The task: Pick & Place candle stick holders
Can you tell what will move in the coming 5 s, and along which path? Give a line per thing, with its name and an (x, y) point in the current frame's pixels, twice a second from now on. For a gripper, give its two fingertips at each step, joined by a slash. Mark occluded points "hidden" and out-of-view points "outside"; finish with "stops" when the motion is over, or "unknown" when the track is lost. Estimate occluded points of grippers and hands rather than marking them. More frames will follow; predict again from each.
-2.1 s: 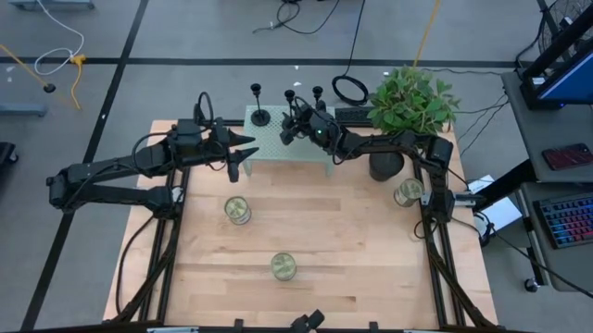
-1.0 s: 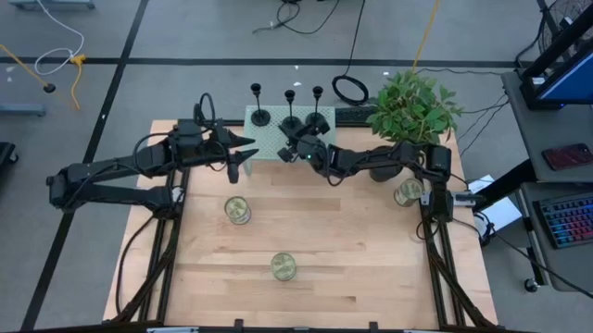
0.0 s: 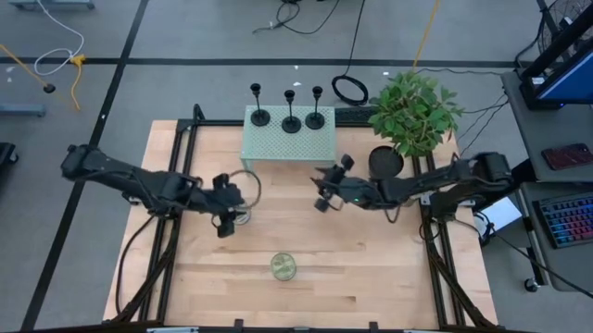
glass jar candle: (237, 210) (237, 210) (237, 210) (243, 205) (262, 175) (254, 139) stops
robot's left gripper: (244, 203)/(245, 212) (239, 212)/(240, 221) (235, 215)/(235, 222) (244, 216)/(244, 216) (261, 180)/(261, 180) (257, 141)/(258, 142) (261, 141)/(261, 141) (261, 139)/(262, 143) (263, 138)/(264, 141) (262, 135)/(264, 139) (267, 143)/(268, 149)
robot's right gripper: (310, 176)/(315, 169) (316, 197)/(318, 189) (316, 197)/(318, 188) (316, 196)/(318, 188) (315, 196)/(318, 187) (315, 196)/(318, 187) (316, 196)/(318, 188) (316, 196)/(318, 188) (316, 196)/(318, 188) (315, 196)/(318, 188) (315, 202)/(318, 188)

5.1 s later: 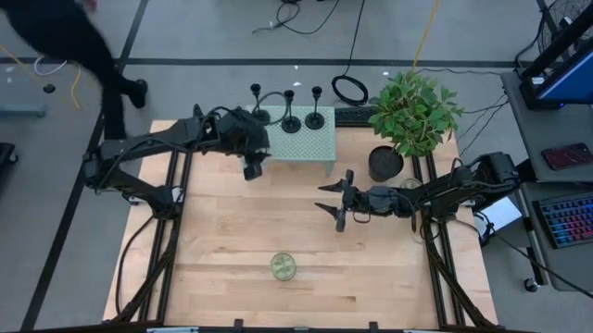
glass jar candle: (284, 266) (284, 266) (284, 266) (284, 266) (286, 260) (289, 233) (297, 211) (294, 169) (288, 141) stops
robot's left gripper: (268, 147)/(270, 155) (277, 209)/(273, 220) (270, 261)/(265, 268) (279, 268)/(273, 275) (281, 260)/(276, 266) (287, 243)/(286, 244) (298, 220)/(298, 221) (300, 180)/(300, 180) (294, 144)/(294, 145) (295, 141)/(295, 141) (296, 140)/(297, 143)

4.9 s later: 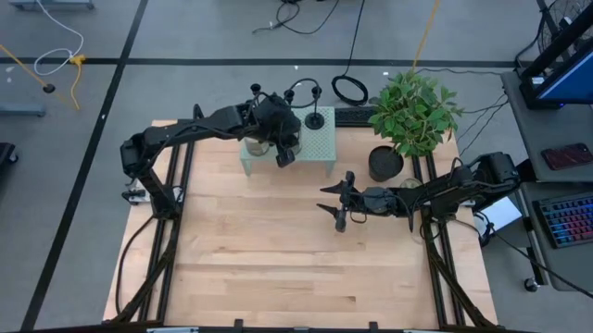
glass jar candle: (409, 192) (409, 192) (409, 192) (409, 192) hidden hidden hidden hidden (334, 209) (314, 176) (319, 150)
robot's left gripper: (296, 141)/(297, 143) (296, 139)/(297, 143) (295, 137)/(296, 140) (288, 130)/(290, 136) (288, 134)/(289, 141) (288, 134)/(289, 140) (288, 135)/(289, 141) (284, 143)/(285, 149) (277, 152)/(278, 158) (263, 151)/(264, 157) (261, 156)/(263, 162)
robot's right gripper: (317, 203)/(320, 190) (320, 205)/(322, 191) (344, 196)/(348, 184) (368, 191)/(374, 180) (391, 191)/(399, 183) (399, 197)/(407, 190) (404, 194)/(407, 191) (405, 200)/(405, 200) (354, 210)/(354, 210) (314, 195)/(314, 195) (319, 153)/(319, 153)

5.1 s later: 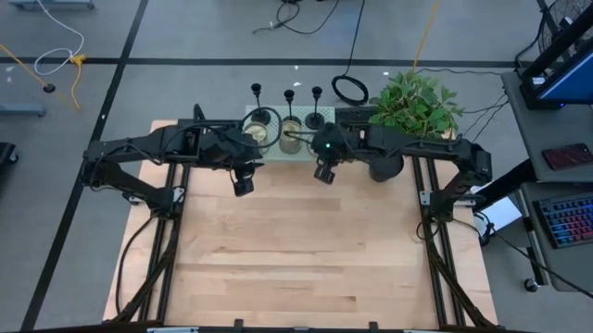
robot's left gripper: (261, 157)/(263, 163) (262, 157)/(263, 163) (262, 156)/(263, 163) (262, 156)/(263, 163) (262, 156)/(263, 163) (243, 149)/(244, 155) (223, 140)/(225, 146) (224, 140)/(226, 147) (220, 136)/(222, 142) (214, 152)/(217, 158) (228, 171)/(229, 177)
robot's right gripper: (320, 150)/(320, 150) (325, 140)/(325, 140) (322, 144)/(322, 144) (318, 145)/(319, 142) (314, 140)/(316, 133) (337, 155)/(339, 151) (336, 146)/(336, 145) (329, 143)/(329, 142) (335, 149)/(335, 149) (350, 179)/(350, 179) (367, 197)/(367, 197)

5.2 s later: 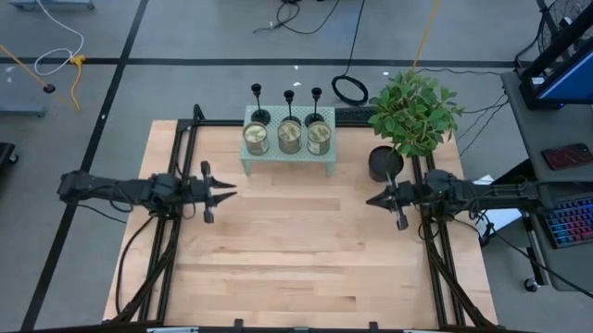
robot's right gripper: (367, 201)/(367, 201) (371, 211)/(371, 211) stops

